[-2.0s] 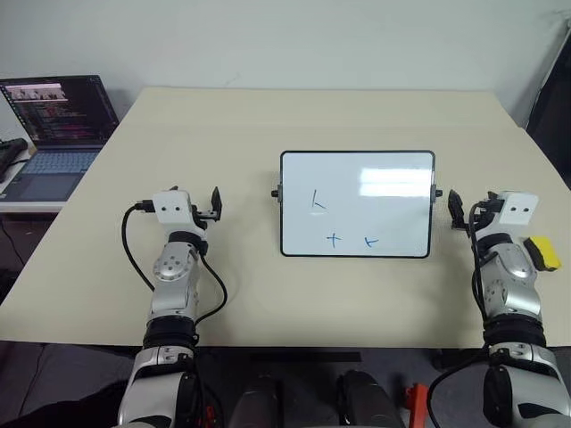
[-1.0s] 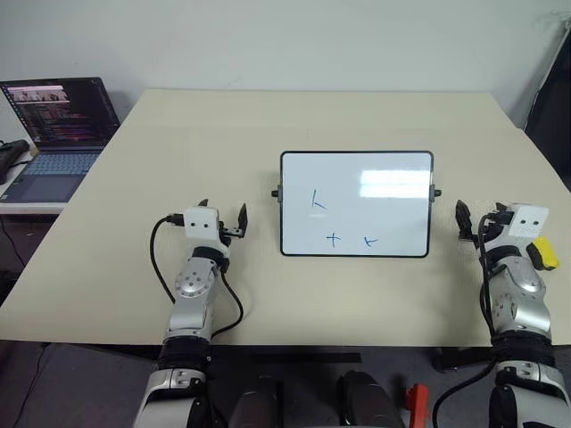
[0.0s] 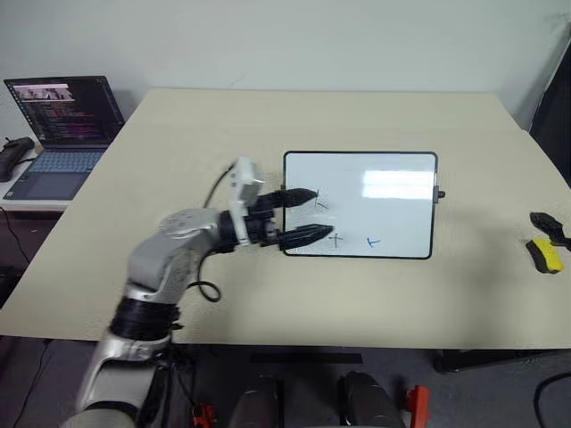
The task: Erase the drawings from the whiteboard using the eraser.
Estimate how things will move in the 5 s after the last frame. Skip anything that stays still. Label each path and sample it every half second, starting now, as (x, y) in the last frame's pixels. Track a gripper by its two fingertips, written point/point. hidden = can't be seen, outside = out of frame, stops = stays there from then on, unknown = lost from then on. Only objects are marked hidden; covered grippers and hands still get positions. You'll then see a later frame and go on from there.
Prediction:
yellow and black eraser: (542, 252) (538, 250) (538, 250) (537, 249) (529, 230) (474, 212) (362, 232) (339, 277) stops
left gripper: (334, 228)/(319, 193) (399, 261)/(384, 224) (416, 266)/(401, 228) (415, 268)/(400, 229) (384, 253)/(369, 214) (323, 236)/(308, 198) (279, 247)/(261, 212) (279, 247)/(260, 213) (286, 251)/(269, 216) (287, 255)/(270, 220) (287, 259)/(271, 225)
right gripper: (530, 213)/(569, 204) (532, 237)/(566, 230) (531, 245)/(561, 247) (532, 248)/(549, 246) (527, 232)/(540, 226) (475, 203)/(485, 195) (364, 190)/(368, 185) (371, 180)/(374, 177) (332, 246)/(338, 215) (341, 242)/(348, 214) (350, 238)/(359, 213)

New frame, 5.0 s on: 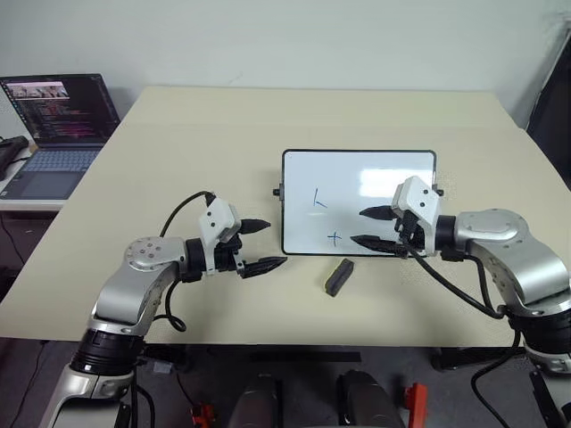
yellow and black eraser: (339, 277) (343, 277) (348, 276) (352, 276) (352, 274) (352, 272) (352, 252) (373, 196) (344, 187) (327, 182) (319, 234)
left gripper: (287, 259)/(271, 225) (289, 256)/(273, 221) (290, 256)/(274, 222) (291, 256)/(276, 222) (290, 256)/(274, 223) (290, 257)/(273, 223) (288, 258)/(272, 224) (291, 254)/(275, 219) (279, 250)/(261, 218) stops
right gripper: (350, 238)/(359, 213) (348, 261)/(349, 234) (353, 277)/(349, 249) (358, 292)/(349, 264) (357, 285)/(349, 260) (358, 279)/(351, 259) (359, 259)/(355, 239) (373, 207)/(380, 190) (345, 197)/(349, 180) (327, 192)/(329, 173) (320, 242)/(319, 223)

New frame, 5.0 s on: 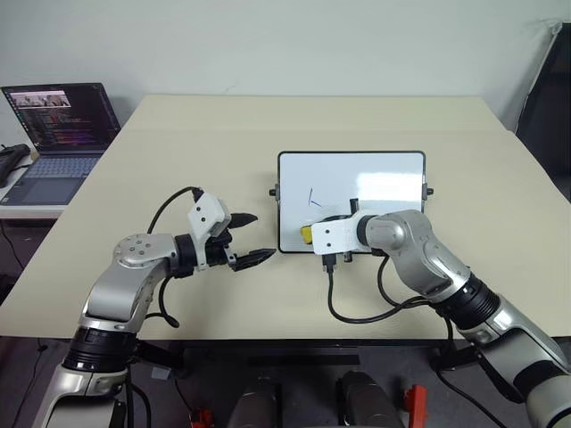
yellow and black eraser: (319, 234) (327, 167) (323, 177) (319, 188) (330, 173) (345, 182) (416, 198) (408, 199) (369, 206) (336, 214) (344, 253)
left gripper: (277, 250)/(258, 218) (279, 251)/(261, 218) (279, 251)/(262, 218) (279, 251)/(262, 218) (282, 248)/(264, 215) (279, 237)/(262, 204) (273, 231)/(254, 196) (274, 231)/(255, 196) (275, 235)/(257, 201) stops
right gripper: (320, 242)/(319, 223) (326, 177)/(325, 158) (322, 186)/(321, 168) (319, 197)/(316, 179) (328, 183)/(328, 164) (347, 192)/(351, 174) (418, 210)/(426, 192) (410, 210)/(417, 193) (370, 217)/(375, 199) (338, 224)/(340, 205) (346, 262)/(344, 243)

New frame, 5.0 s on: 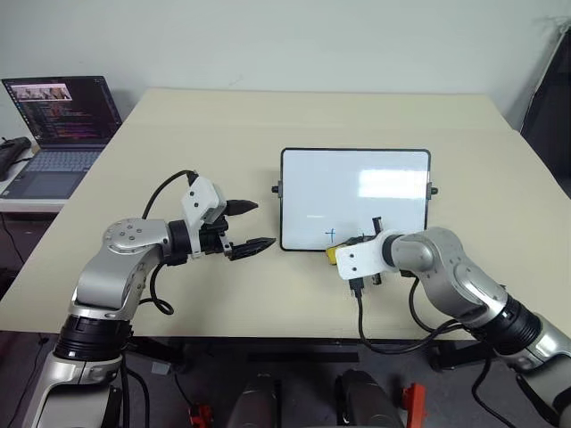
yellow and black eraser: (344, 253) (333, 236) (329, 239) (325, 242) (317, 250) (309, 238) (314, 229) (327, 228) (379, 215) (416, 215) (426, 209)
left gripper: (277, 239)/(259, 205) (277, 239)/(260, 205) (278, 239)/(261, 205) (279, 240)/(262, 205) (279, 240)/(262, 205) (278, 239)/(261, 205) (278, 238)/(261, 204) (277, 234)/(260, 199) (271, 233)/(253, 199) (266, 236)/(248, 201) (264, 237)/(246, 202)
right gripper: (346, 262)/(344, 243) (335, 245)/(331, 226) (332, 248)/(326, 230) (329, 251)/(321, 233) (320, 259)/(314, 240) (310, 247)/(307, 228) (316, 239)/(312, 219) (328, 236)/(331, 218) (381, 225)/(386, 207) (418, 225)/(425, 208) (427, 219)/(434, 202)

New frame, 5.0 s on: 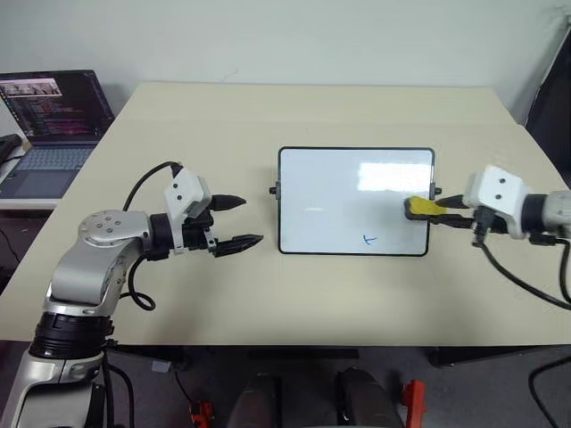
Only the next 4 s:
yellow and black eraser: (426, 209) (375, 217) (361, 244) (360, 259) (483, 178) (536, 258) (524, 253) hidden (524, 253)
left gripper: (264, 237)/(246, 202) (270, 237)/(253, 202) (273, 238)/(256, 204) (273, 235)/(256, 201) (310, 219)/(294, 180) (393, 277)/(387, 233) (395, 281)/(391, 235) (297, 219)/(272, 189) (236, 192)/(199, 175)
right gripper: (427, 219)/(434, 202) (378, 226)/(381, 208) (364, 254)/(366, 236) (363, 267)/(365, 250) (481, 196)/(492, 182) (538, 272)/(544, 247) (517, 258)/(538, 250) (473, 221)/(504, 218) (434, 201)/(469, 198)

